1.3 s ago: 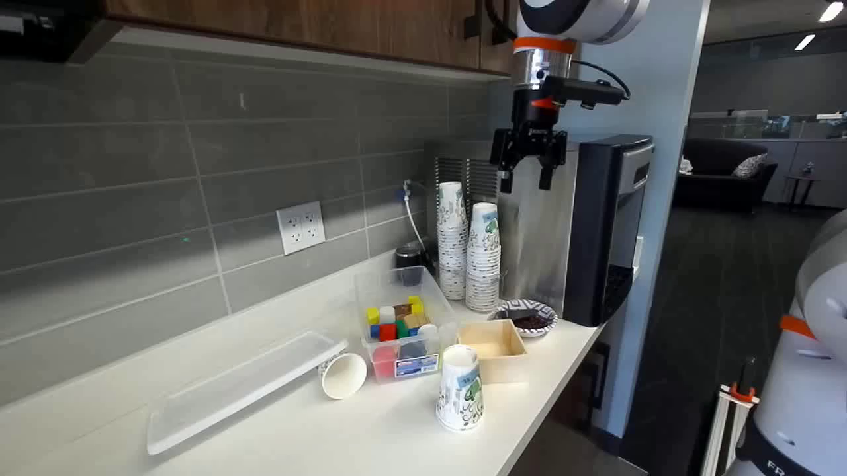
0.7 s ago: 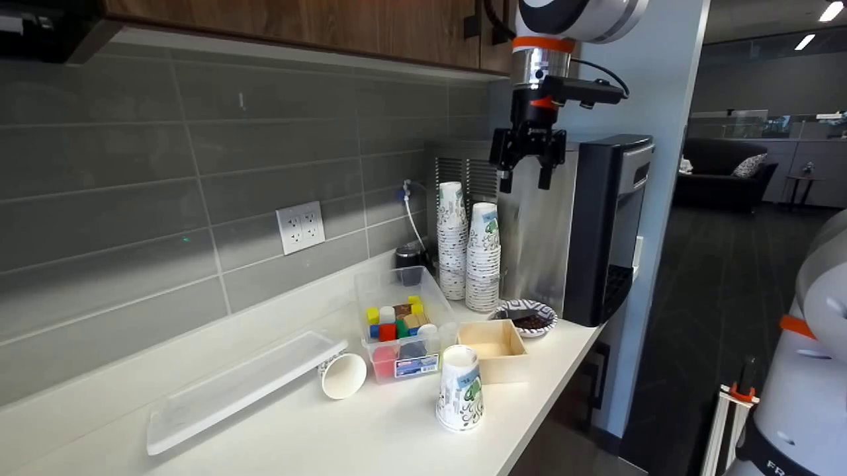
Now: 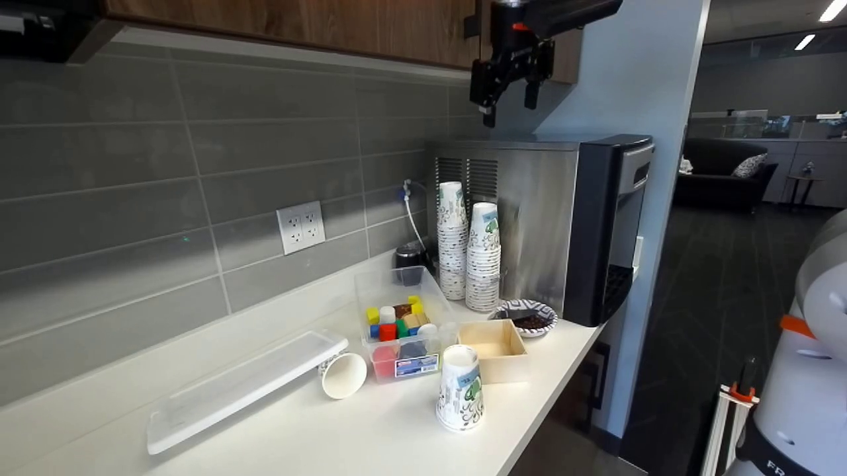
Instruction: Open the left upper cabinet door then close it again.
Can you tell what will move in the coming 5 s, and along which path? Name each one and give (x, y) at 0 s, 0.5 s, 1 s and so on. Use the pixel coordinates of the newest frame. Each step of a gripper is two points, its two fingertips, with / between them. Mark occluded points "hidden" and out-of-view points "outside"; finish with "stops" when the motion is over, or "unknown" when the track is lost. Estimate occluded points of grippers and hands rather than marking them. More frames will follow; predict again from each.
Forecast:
dark wooden cabinet door: (331, 24) (331, 24) (331, 24) (331, 24) (331, 24) (331, 24) (335, 23) (342, 23) (348, 23) (368, 20) (391, 16)
gripper: (529, 108)/(492, 126) (528, 31)/(486, 52) outside/(484, 4) outside outside outside outside outside outside outside outside

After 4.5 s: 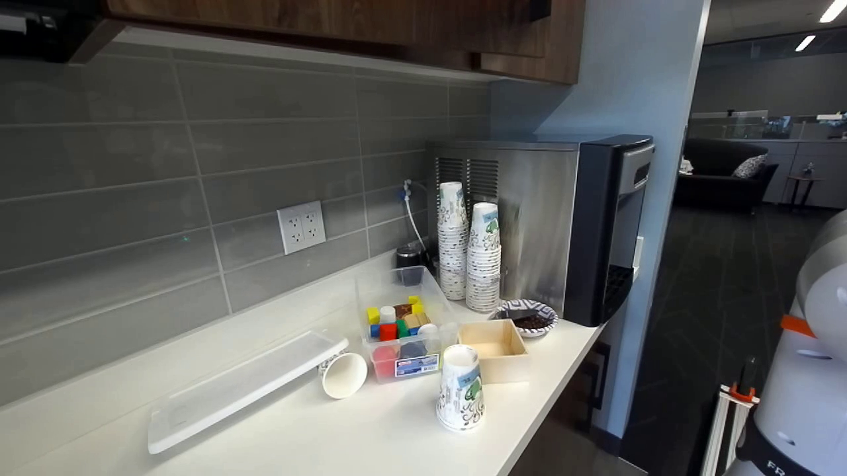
dark wooden cabinet door: (369, 20) (393, 16) (403, 15) (409, 15) (409, 15) (409, 15) (402, 16) (391, 17) (372, 20) (343, 23) (332, 24)

